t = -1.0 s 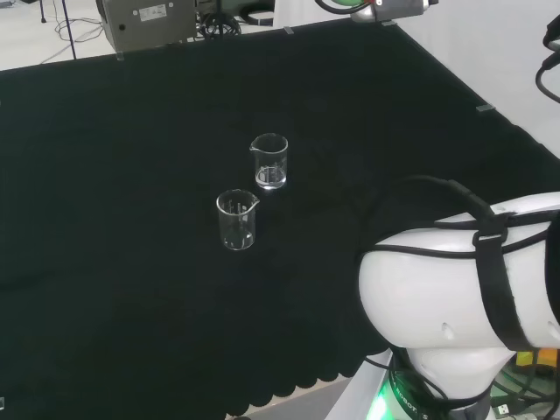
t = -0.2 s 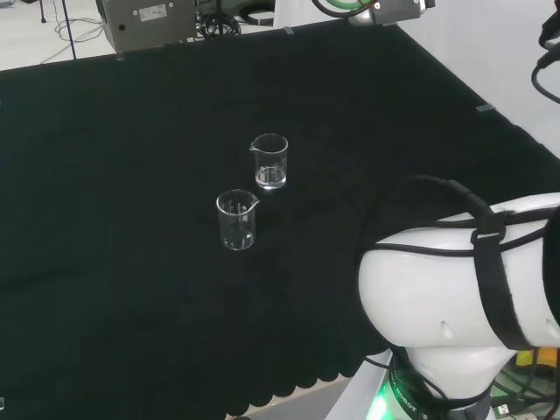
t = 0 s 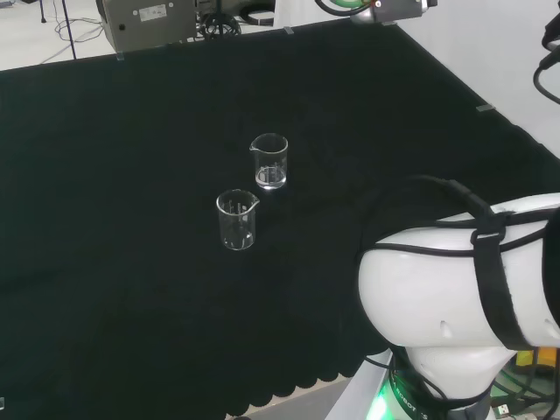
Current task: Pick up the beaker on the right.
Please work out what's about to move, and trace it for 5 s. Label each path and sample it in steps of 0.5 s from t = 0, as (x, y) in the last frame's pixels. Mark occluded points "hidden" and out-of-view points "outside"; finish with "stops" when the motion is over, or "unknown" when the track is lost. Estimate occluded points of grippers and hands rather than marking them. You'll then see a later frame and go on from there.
robot's hand: outside outside (283, 23) (290, 84) (303, 81) (284, 121) (281, 134) (276, 145) (278, 144) (271, 147) (269, 150)

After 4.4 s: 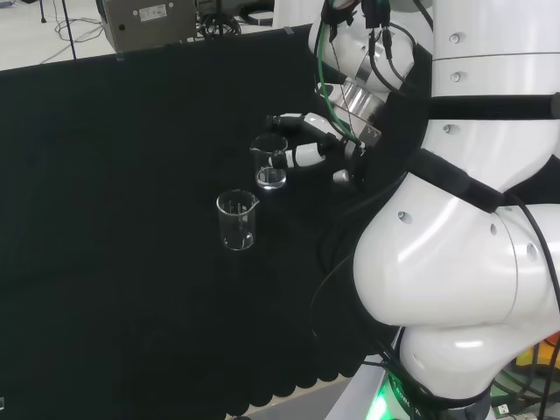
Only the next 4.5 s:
glass beaker with clear liquid: (270, 161) (270, 161) (270, 161) (270, 161) (270, 161) (269, 161) (269, 162) (275, 142) (282, 122) (286, 110)
robot's hand: (272, 146) (269, 150) (267, 150) (262, 151) (257, 151) (255, 153) (256, 155) (259, 153) (265, 123) (281, 101)

